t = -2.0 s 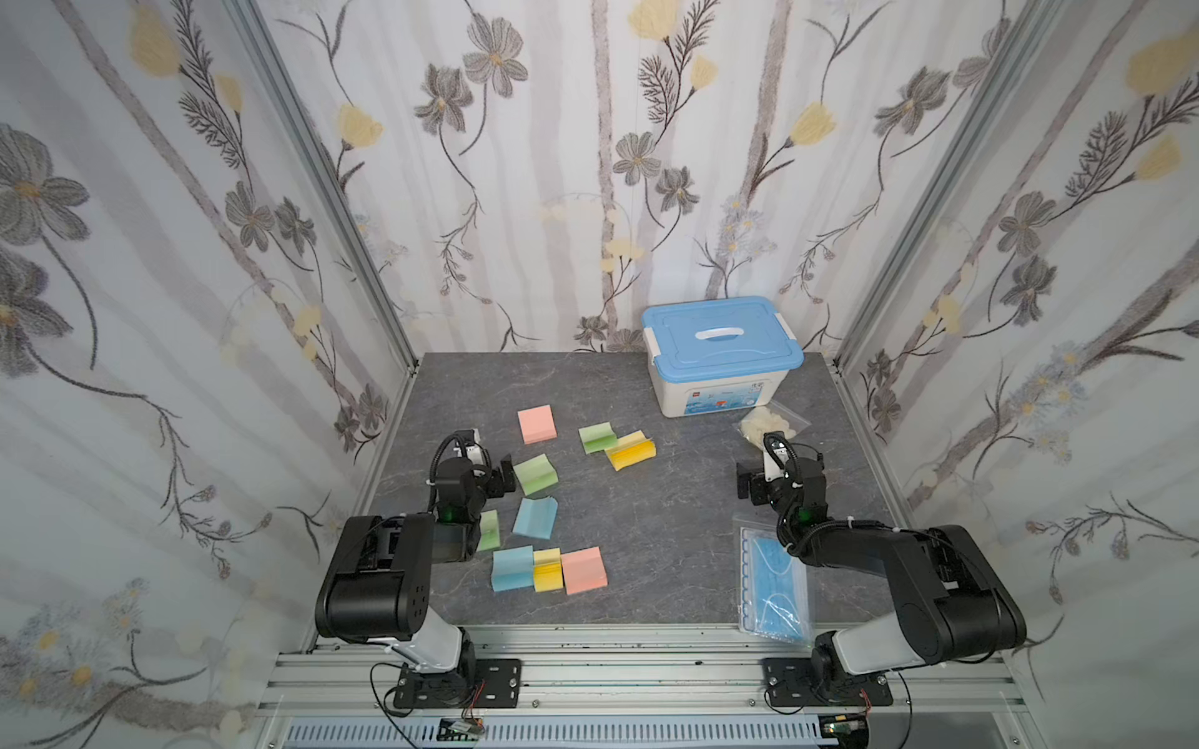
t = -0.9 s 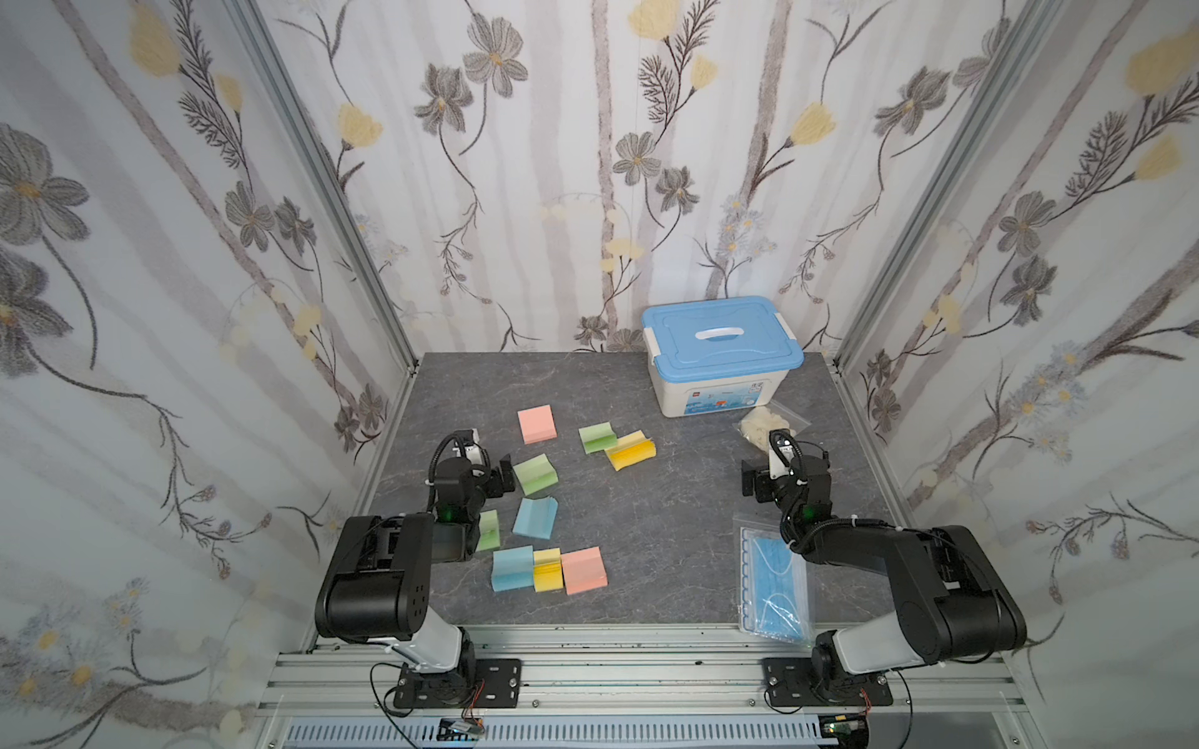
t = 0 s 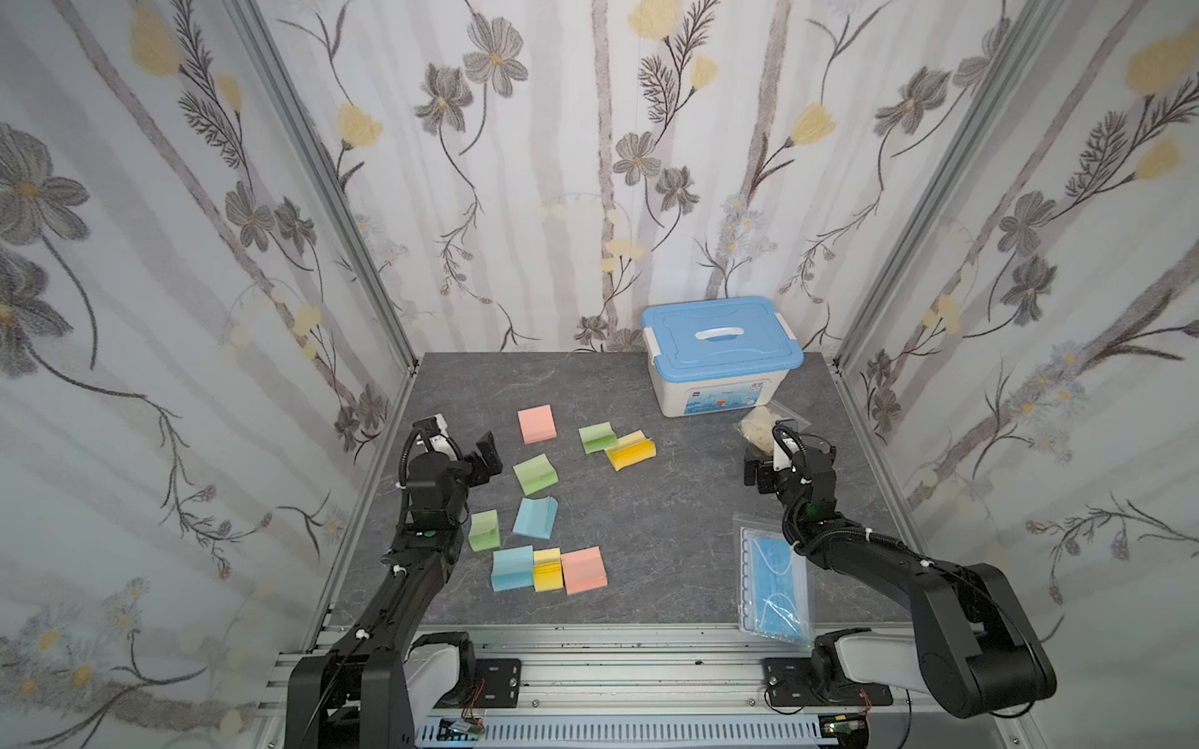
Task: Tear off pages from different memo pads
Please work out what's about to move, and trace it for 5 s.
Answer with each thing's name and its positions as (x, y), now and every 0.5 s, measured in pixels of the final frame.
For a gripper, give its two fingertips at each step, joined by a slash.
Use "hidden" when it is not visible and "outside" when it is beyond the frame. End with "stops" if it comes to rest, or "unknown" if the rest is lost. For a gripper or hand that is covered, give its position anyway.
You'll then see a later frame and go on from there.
yellow memo pad: (631, 449) (631, 449) (631, 449) (631, 449) (631, 449) (630, 451) (627, 488) (634, 516) (643, 534) stops
yellow memo page: (631, 449) (631, 449) (631, 449) (631, 449) (631, 449) (630, 451) (627, 488) (634, 516) (643, 534) stops
left gripper: (489, 436)/(500, 466) (491, 442)/(506, 468) (534, 466)/(543, 495) (530, 474)/(539, 509) (525, 474)/(536, 511) (521, 474)/(532, 511) (522, 477)/(535, 513) (564, 491)/(565, 524) (617, 517)/(600, 548) (625, 533)/(610, 556) (627, 534)/(616, 553)
right gripper: (746, 461)/(746, 485) (738, 436)/(734, 466) (648, 436)/(652, 462) (617, 431)/(621, 455) (613, 429)/(618, 453) (621, 443)/(623, 455) (626, 480)/(630, 493) (649, 501)/(658, 522) (681, 517)/(697, 552) (689, 520)/(708, 560) (688, 522)/(706, 562)

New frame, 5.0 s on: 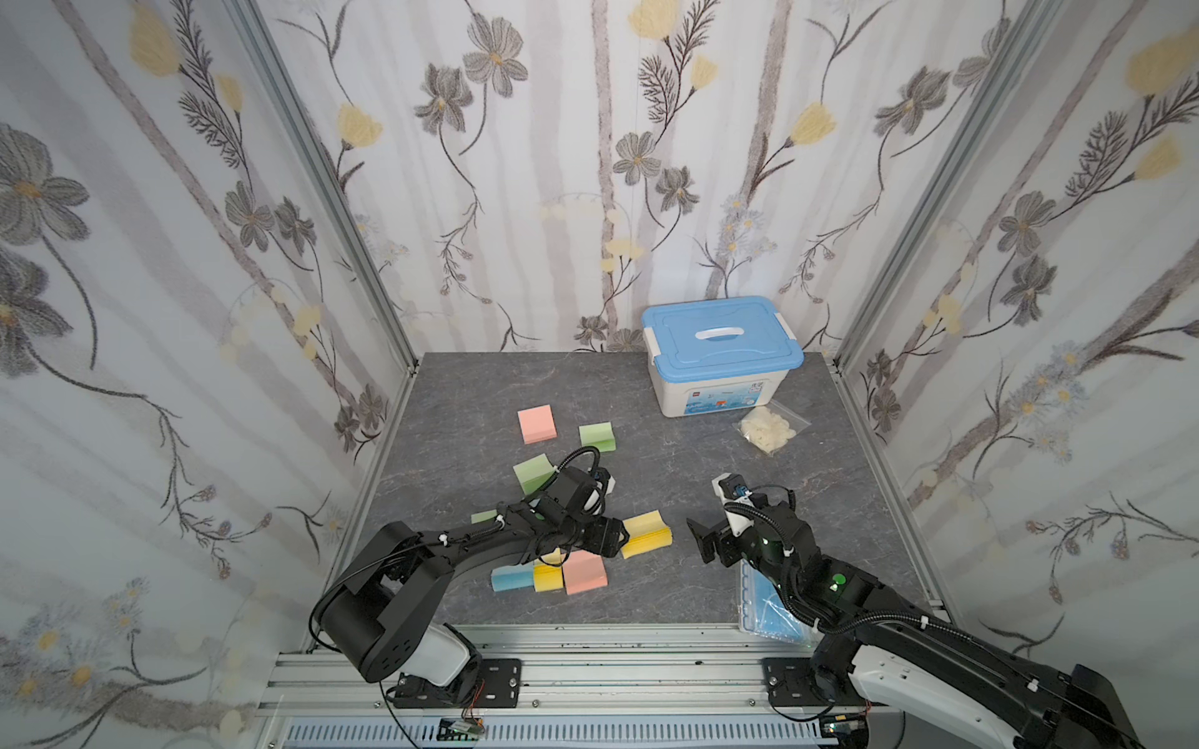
left gripper: (628, 534)/(616, 552) (623, 531)/(615, 549) (621, 528)/(614, 548) (620, 526)/(613, 547) (587, 507)/(583, 542) (555, 502)/(556, 543) (555, 503)/(561, 542) (573, 510)/(602, 538) (592, 519)/(621, 549) (600, 525)/(626, 552) (612, 539)/(624, 547)
right gripper: (688, 522)/(706, 562) (680, 521)/(697, 557) (667, 523)/(683, 554) (654, 526)/(667, 552) (640, 525)/(654, 546) (631, 529)/(644, 543) (636, 523)/(643, 530) (643, 518)/(647, 524) (644, 523)/(648, 527) (644, 536)/(648, 539) (644, 533)/(648, 537)

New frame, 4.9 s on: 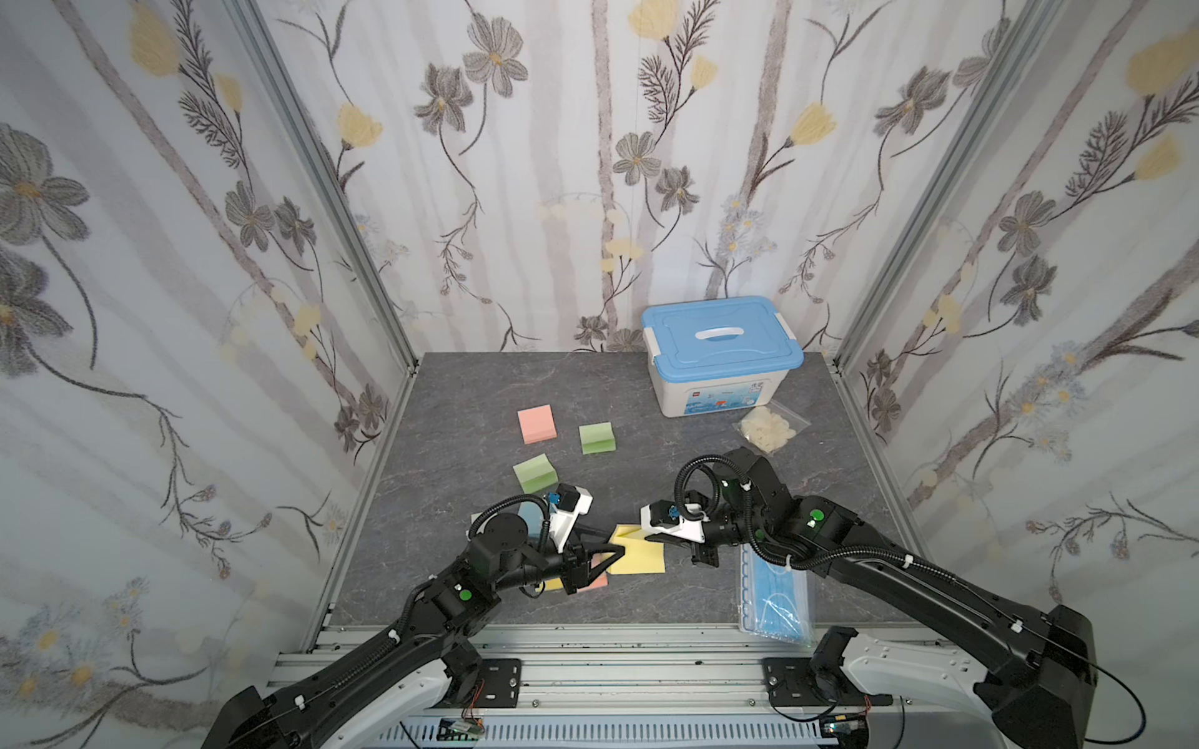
yellow memo pad: (635, 549) (624, 535) (595, 518) (571, 505) (579, 494) (620, 456) (645, 430) stops
yellow memo page: (641, 541) (648, 518) (671, 472) (690, 435) stops
left gripper: (611, 541)/(626, 551) (608, 530)/(611, 535) (581, 517)/(584, 524) (561, 508)/(563, 516) (568, 496)/(570, 504) (610, 454)/(611, 461) (632, 421)/(634, 426) (637, 412)/(639, 418) (626, 395)/(627, 415) (616, 402)/(615, 423) (607, 431)/(604, 445)
right gripper: (644, 536)/(648, 539) (648, 513)/(651, 516) (657, 466)/(661, 470) (665, 429)/(669, 433) (671, 418)/(680, 427) (726, 436)/(738, 471) (741, 464)/(744, 501) (741, 468)/(743, 507) (731, 471)/(736, 510) (724, 473)/(731, 513) (720, 474)/(729, 515)

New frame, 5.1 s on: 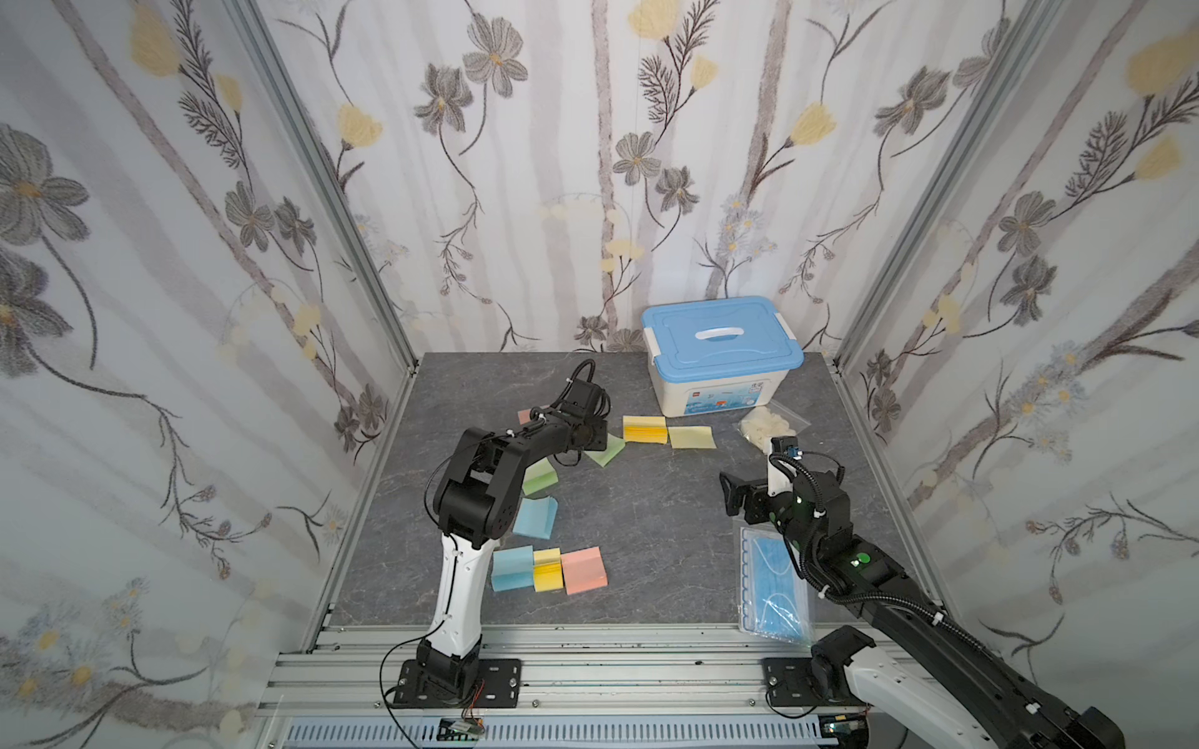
green memo pad: (603, 448) (622, 477) (643, 492) (652, 498) stops
green memo page: (603, 448) (622, 477) (643, 492) (652, 498) stops
left gripper: (605, 438)/(601, 449) (622, 474)/(618, 487) (635, 488)/(630, 506) (622, 496)/(616, 522) (612, 509)/(604, 537) (620, 506)/(612, 534) (639, 510)/(630, 534) stops
right gripper: (719, 474)/(729, 515) (717, 485)/(727, 524) (705, 498)/(715, 530) (665, 463)/(671, 489) (644, 468)/(650, 489) (647, 498)/(656, 516) (668, 497)/(677, 521) (675, 498)/(684, 524) (674, 498)/(684, 524) (673, 500)/(682, 526) (665, 495)/(674, 521)

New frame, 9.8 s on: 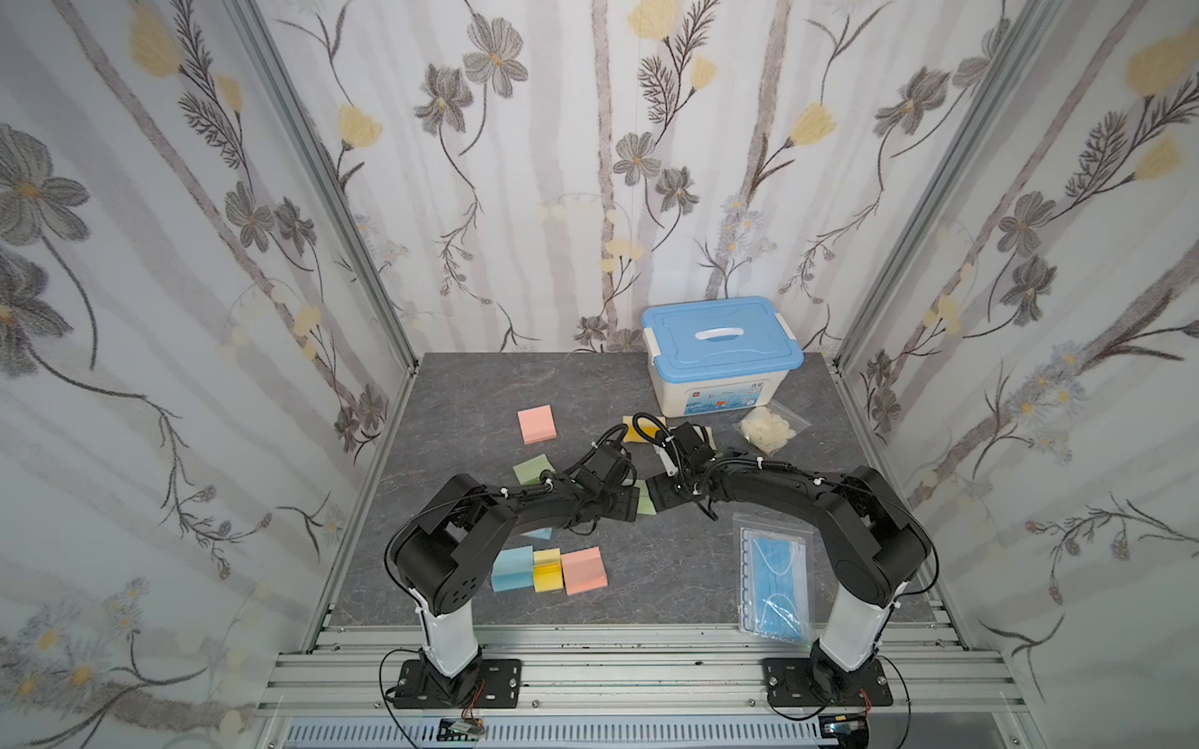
green memo pad: (643, 498) (641, 494) (639, 492) (639, 492) (637, 489) (635, 491) (637, 512) (634, 496) (609, 483) (595, 479) (594, 479)
green memo page: (643, 498) (641, 494) (639, 492) (639, 492) (637, 488) (635, 488) (639, 507) (645, 486) (665, 463) (676, 455) (679, 455)
left gripper: (639, 492)/(633, 517) (635, 489)/(631, 513) (622, 485)/(620, 513) (605, 481)/(603, 511) (606, 484)/(600, 516) (607, 487)/(605, 518) (616, 492)/(638, 510) (627, 493)/(633, 501) (608, 485)/(609, 493) (597, 481)/(597, 491) (596, 481)/(596, 491)
right gripper: (646, 487)/(656, 511) (643, 489)/(652, 511) (633, 481)/(641, 500) (626, 481)/(637, 496) (634, 476)/(643, 487) (641, 476)/(648, 483) (644, 492)/(648, 498) (650, 475)/(654, 480) (661, 460)/(664, 466) stops

